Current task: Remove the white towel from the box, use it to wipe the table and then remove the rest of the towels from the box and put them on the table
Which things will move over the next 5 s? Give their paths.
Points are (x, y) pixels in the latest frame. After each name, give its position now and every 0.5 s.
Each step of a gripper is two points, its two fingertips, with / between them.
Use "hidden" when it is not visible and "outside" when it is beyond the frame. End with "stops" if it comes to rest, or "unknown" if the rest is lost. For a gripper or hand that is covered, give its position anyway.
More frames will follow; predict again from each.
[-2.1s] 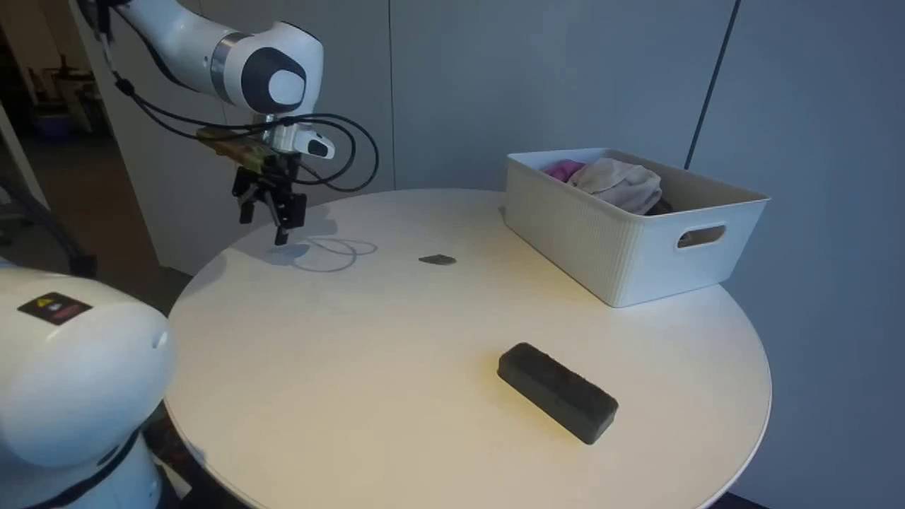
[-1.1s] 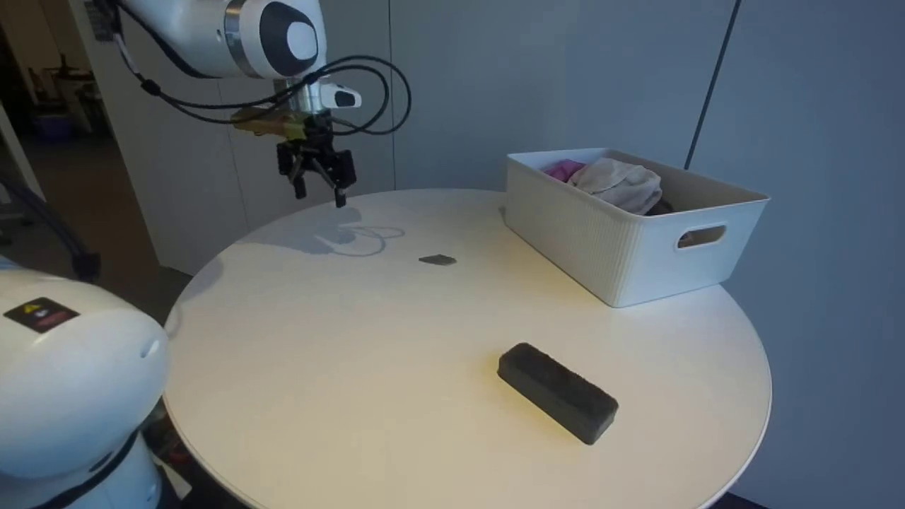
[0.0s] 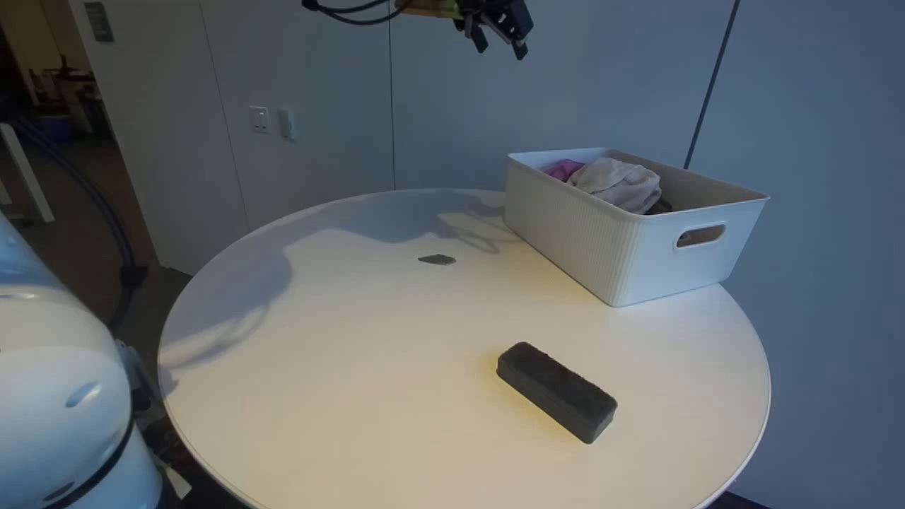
white towel: (615, 188) (615, 188) (615, 188) (615, 188) (615, 188) (615, 188) (615, 190) (616, 192) (618, 190) (629, 169) (657, 109)
gripper: (522, 55)/(485, 50) (592, 87)/(561, 84) (608, 132)/(588, 129) (601, 150)/(583, 145) (613, 145)/(596, 140) (636, 136)/(616, 127) (633, 173)/(613, 163) (625, 189)/(612, 184) (618, 189)/(615, 188) (637, 142)/(635, 140) (675, 39)/(671, 39)

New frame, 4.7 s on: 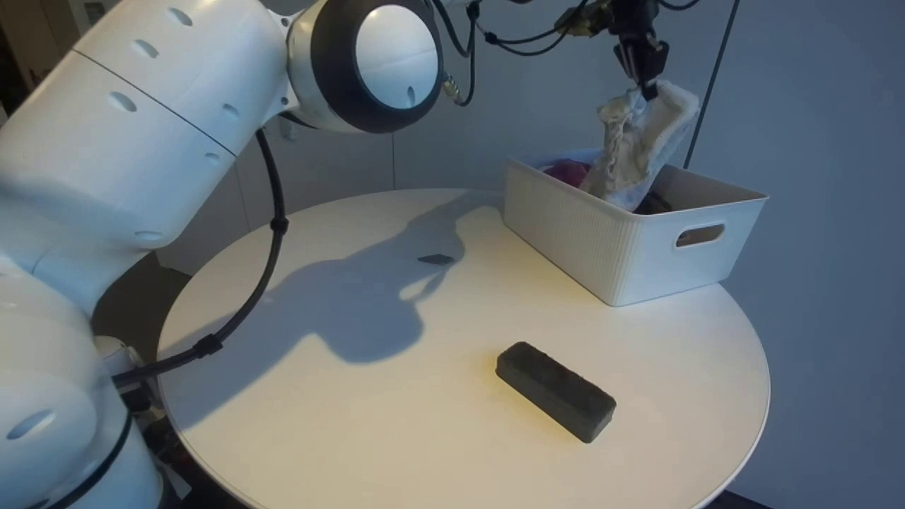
white towel: (638, 150) (668, 78) (612, 85) (544, 145) (523, 193) (513, 195) (494, 207) (474, 234) (455, 252) stops
gripper: (653, 98)/(650, 97) outside outside (550, 108)/(545, 109) (515, 192)/(510, 192) (495, 175)/(489, 176) (465, 173)/(459, 174) (432, 214)/(427, 215) (430, 222)/(412, 222) (430, 222)/(412, 222) (442, 192)/(402, 194)

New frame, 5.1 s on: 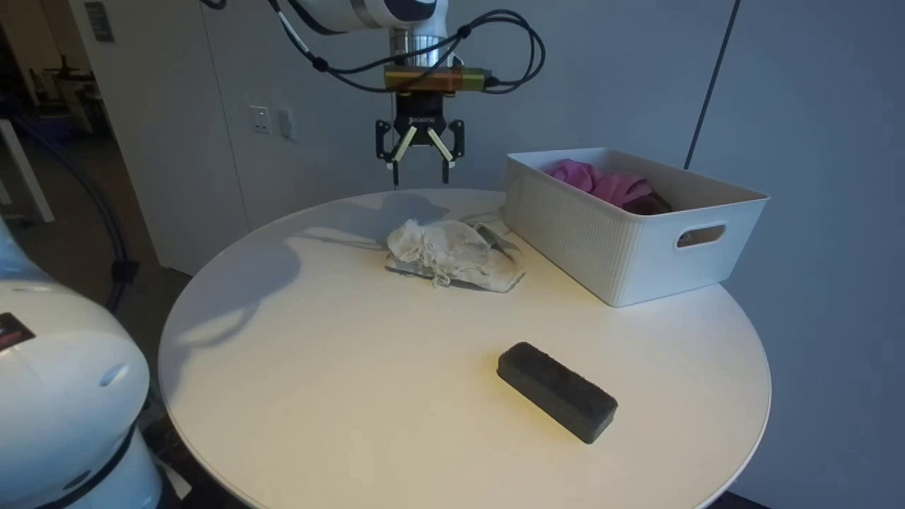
white towel: (455, 255) (455, 255) (455, 255) (457, 256) (479, 259) (501, 261) (507, 262) (466, 258) (435, 254) (464, 252) (483, 250)
gripper: (444, 184)/(400, 186) (443, 209)/(392, 206) (442, 243)/(398, 245) (421, 257)/(402, 259) (375, 265)/(367, 265) (436, 251)/(428, 252) (487, 260)/(478, 259) (402, 260)/(394, 259) (412, 256)/(404, 255) (480, 240)/(472, 240) (455, 253)/(447, 252)

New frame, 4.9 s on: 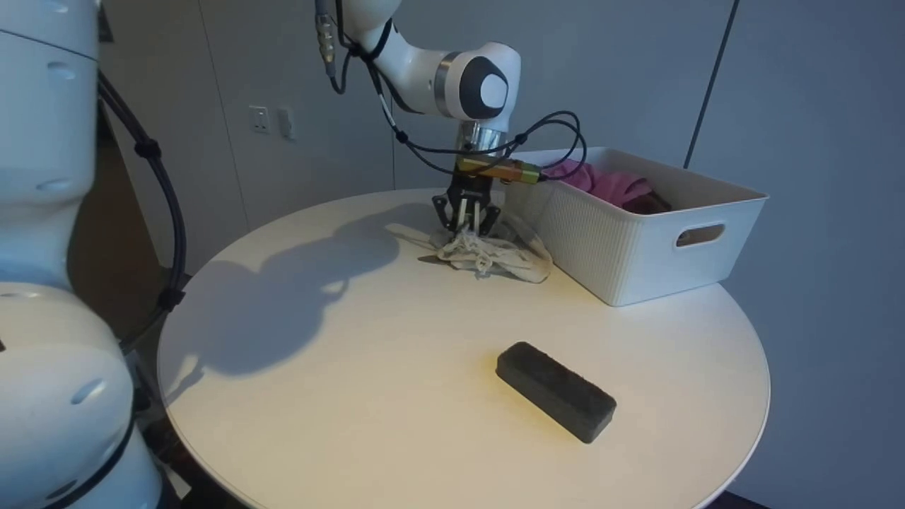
white towel: (489, 250) (451, 249) (436, 234) (407, 206) stops
gripper: (461, 252)/(453, 252) (417, 252)/(409, 252) (411, 236)/(405, 237) (377, 188)/(372, 192) (387, 202)/(378, 208) (396, 209)/(377, 221) (398, 194)/(376, 211) (405, 97)/(384, 123) (491, 18)/(464, 53) (592, 17)/(553, 55) (616, 84)/(573, 113)

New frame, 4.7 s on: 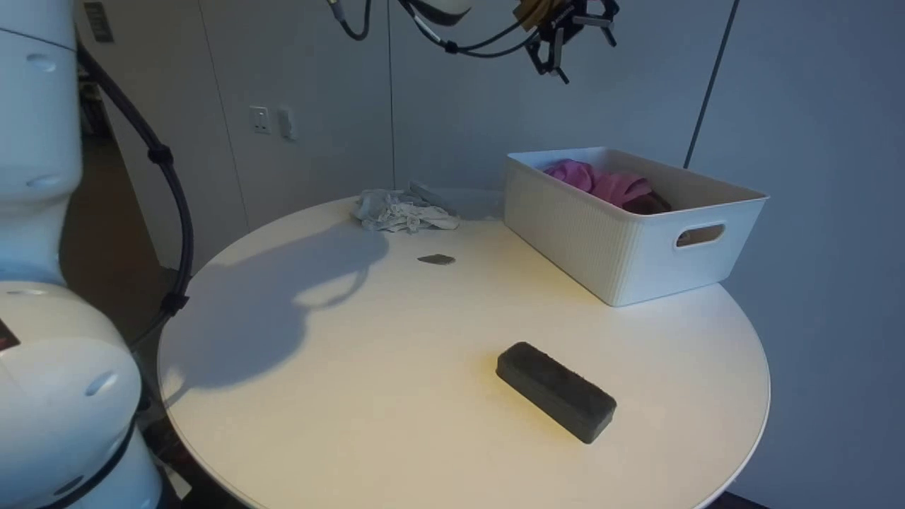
gripper: (612, 46)/(569, 81) (605, 114)/(562, 134) (595, 160)/(555, 170) (587, 184)/(550, 191) (578, 173)/(561, 176) (564, 182)/(561, 183) (562, 106)/(560, 108) (569, 51)/(557, 61) (566, 72)/(546, 85) (569, 138)/(531, 143) (581, 180)/(541, 179)

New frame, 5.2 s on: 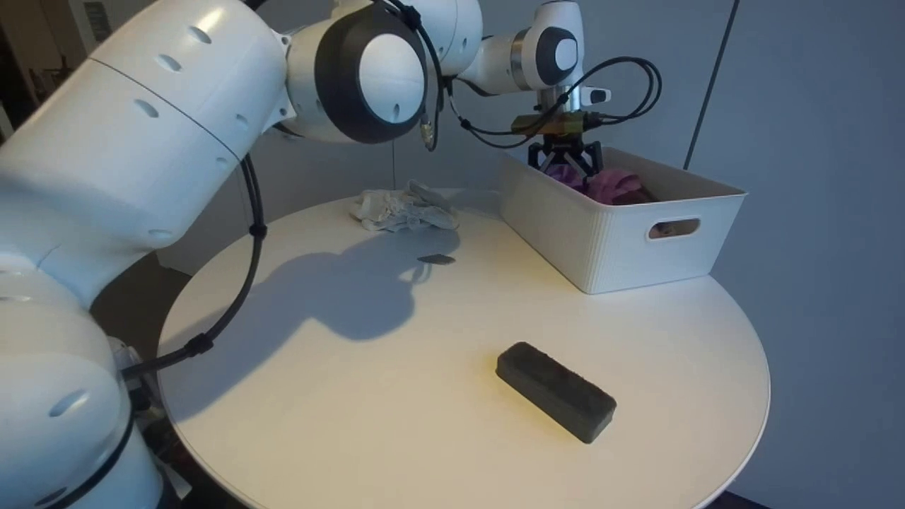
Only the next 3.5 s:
purple towel: (593, 185) (595, 188) (595, 188) (595, 187) (592, 179) (587, 165) (592, 138) (587, 113)
light pink towel: hidden hidden hidden hidden (591, 208) (600, 185) (626, 145) (631, 105)
dark brown towel: (635, 206) (635, 206) (635, 206) (635, 206) (633, 203) (630, 196) (628, 186) (626, 173)
gripper: (585, 193)/(546, 192) (588, 221)/(552, 218) (582, 229)/(566, 228) (578, 227)/(570, 227) (586, 211)/(578, 211) (608, 159)/(600, 159) (633, 95)/(623, 97) (638, 38)/(627, 41)

